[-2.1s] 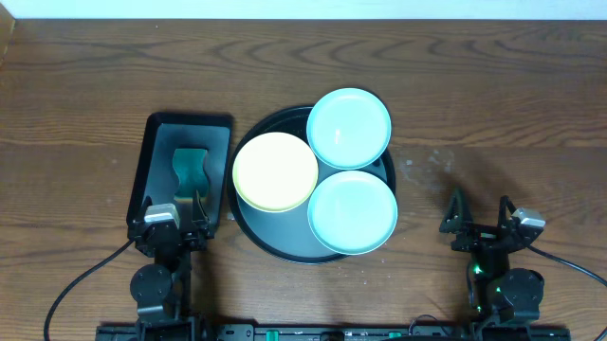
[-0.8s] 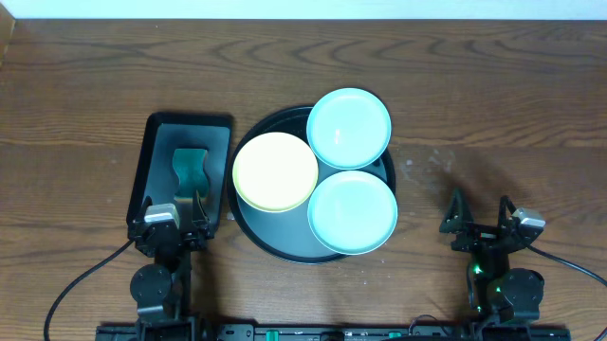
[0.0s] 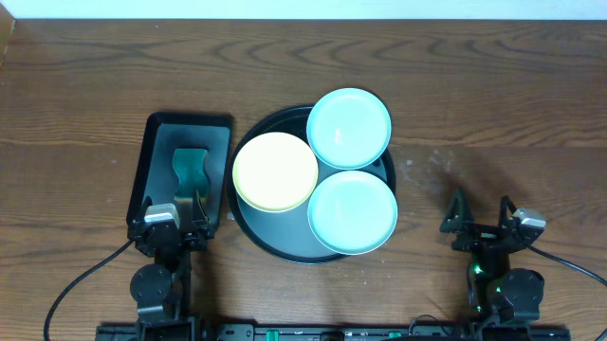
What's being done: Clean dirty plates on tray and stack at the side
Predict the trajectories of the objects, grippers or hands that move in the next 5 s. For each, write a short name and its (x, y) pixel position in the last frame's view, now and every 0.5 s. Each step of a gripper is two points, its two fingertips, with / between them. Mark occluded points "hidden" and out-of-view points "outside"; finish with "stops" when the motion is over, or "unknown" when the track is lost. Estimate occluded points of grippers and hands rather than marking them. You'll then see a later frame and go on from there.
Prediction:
robot's left gripper: (152, 199)/(195, 192) (159, 200)/(202, 195) (152, 172)/(197, 169) (159, 148)/(202, 143) (168, 152)/(209, 146) (160, 151)/(202, 145) (120, 166)/(161, 148) (126, 171)/(166, 153) (127, 171)/(167, 154) (159, 175)/(190, 165) (181, 179)/(199, 175)
robot's right gripper: (460, 188)/(504, 197) (457, 189)/(503, 196) (464, 151)/(519, 156) (447, 108)/(499, 113) (405, 77)/(440, 78) (328, 108)/(349, 106) (311, 158)/(323, 157) (315, 164)/(323, 163) (315, 168)/(316, 168) stops

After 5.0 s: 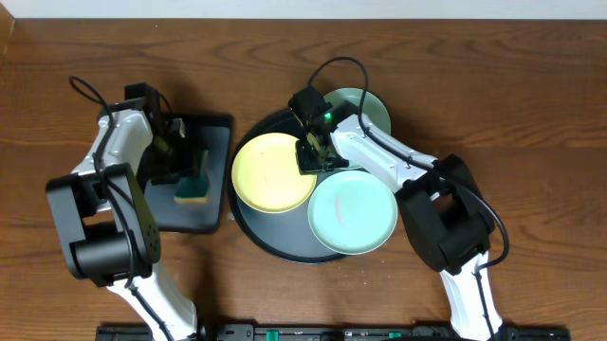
yellow plate: (274, 172) (274, 172) (274, 172) (274, 172) (274, 173) (273, 173) (273, 173) (273, 173) (272, 174) (282, 150) (285, 146)
green and yellow sponge: (192, 175) (198, 169) (200, 144) (261, 160) (272, 166) (260, 171) (264, 168) (245, 154) (186, 152) (180, 153) (180, 153)
robot's left gripper: (179, 180)/(198, 175) (194, 175)/(197, 174) (196, 139)/(199, 139) (256, 157)/(258, 156) (274, 169)/(276, 168) (254, 173)/(256, 172) (272, 168)/(274, 167) (237, 153)/(239, 153) (175, 149)/(179, 147) (169, 150)/(173, 148) (169, 150)/(173, 148)
robot's right gripper: (314, 167)/(314, 167) (314, 167)/(314, 167) (314, 168)/(314, 168) (314, 167)/(314, 167) (314, 167)/(314, 167) (313, 167)/(313, 167) (313, 167)/(313, 167) (313, 167)/(313, 167) (312, 161)/(312, 161) (314, 126)/(314, 126) (308, 121)/(308, 121)

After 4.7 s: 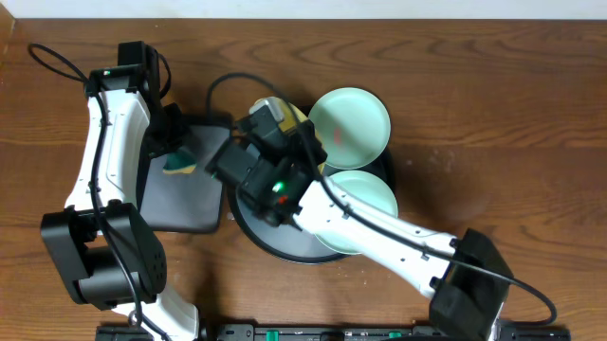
yellow plate: (287, 136) (284, 153) (340, 139) (437, 124) (451, 156) (449, 162) stops
mint green plate: (352, 212) (352, 212) (352, 212) (352, 212) (352, 212) (352, 212) (337, 209) (312, 205) (286, 200) stops
green and yellow sponge: (180, 153) (180, 153) (180, 153) (180, 153) (180, 153) (180, 153) (188, 152) (201, 150) (214, 149) (229, 163) (243, 177)
robot's left gripper: (169, 150)/(173, 148) (169, 150)/(173, 148) (169, 150)/(173, 148) (169, 150)/(173, 148) (169, 149)/(173, 147) (169, 148)/(173, 147) (169, 148)/(173, 147) (170, 148)/(172, 147) (208, 142)/(211, 141) (265, 179)/(268, 178) (276, 204)/(278, 203)
robot's right gripper: (310, 123)/(310, 123) (306, 127)/(306, 127) (348, 106)/(348, 106) (506, 126)/(506, 126) (486, 166)/(497, 170) (398, 169)/(418, 169) (388, 201)/(388, 201) (330, 173)/(330, 173) (325, 187)/(325, 187) stops

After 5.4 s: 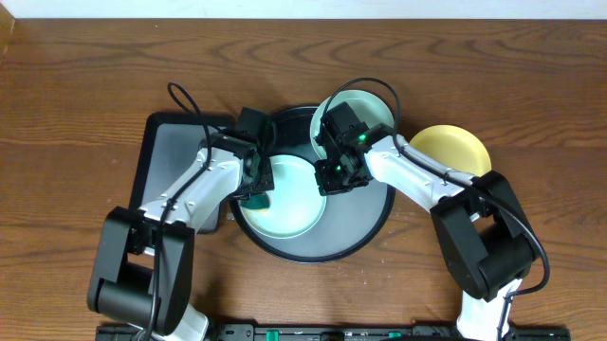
green and yellow sponge: (255, 189) (271, 199) (270, 206) (277, 196) (277, 208) (246, 189) (208, 161) (192, 150) stops
robot's left gripper: (251, 188)/(253, 187) (278, 209)/(280, 209) (261, 198)/(263, 198) (286, 193)/(288, 193) (266, 204)/(268, 204) (260, 185)/(262, 185) (202, 144)/(204, 143) (182, 145)/(184, 144) stops
robot's right gripper: (324, 187)/(324, 187) (325, 186)/(325, 186) (323, 187)/(323, 187) (323, 186)/(323, 186) (320, 186)/(320, 186) (321, 187)/(321, 187) (323, 185)/(323, 185) (318, 172)/(329, 168) (318, 191)/(325, 189) stops

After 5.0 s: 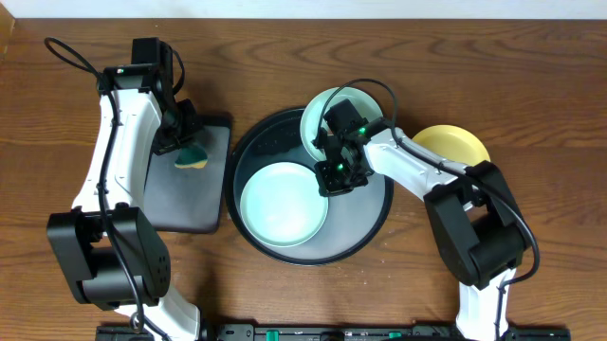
mint green plate: (284, 205) (298, 180) (307, 161) (298, 157) (298, 157) (316, 145) (403, 120) (449, 133) (447, 160) stops
robot's right gripper: (322, 192)/(322, 192) (337, 162)/(337, 162) (336, 149)/(336, 149) (335, 145)/(335, 145) (329, 148)/(329, 148) (339, 140)/(339, 140) (465, 110)/(465, 110) (488, 144)/(488, 144) (475, 143)/(500, 151) (356, 91)/(381, 87) (360, 108)/(379, 106)

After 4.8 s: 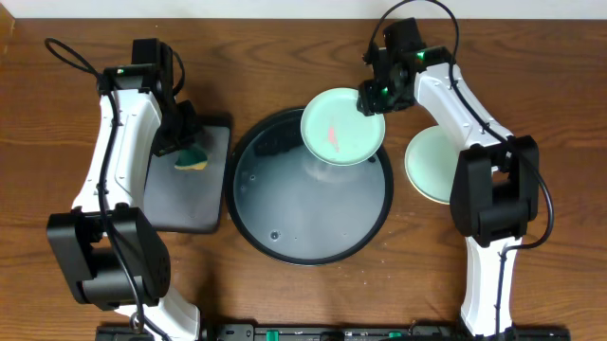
mint green plate: (342, 126) (341, 128) (341, 128) (338, 132) (320, 149) (297, 168) (298, 172) (299, 176) stops
green and yellow sponge: (192, 150) (192, 150) (192, 150) (191, 150) (202, 151) (234, 159) (272, 175) (293, 175) (284, 178) (286, 179) (247, 157)
robot's left gripper: (182, 145)/(185, 144) (182, 145)/(184, 144) (182, 145)/(184, 144) (182, 145)/(185, 144) (176, 137)/(179, 136) (229, 155)/(231, 154) (273, 168)/(275, 168) (296, 177)/(298, 177) (273, 184)/(275, 184) (288, 176)/(290, 177) (247, 140)/(249, 140)
robot's right gripper: (360, 106)/(378, 103) (363, 109)/(383, 107) (364, 114)/(383, 110) (371, 119)/(373, 118) (357, 122)/(357, 122) (338, 167)/(338, 167) stops

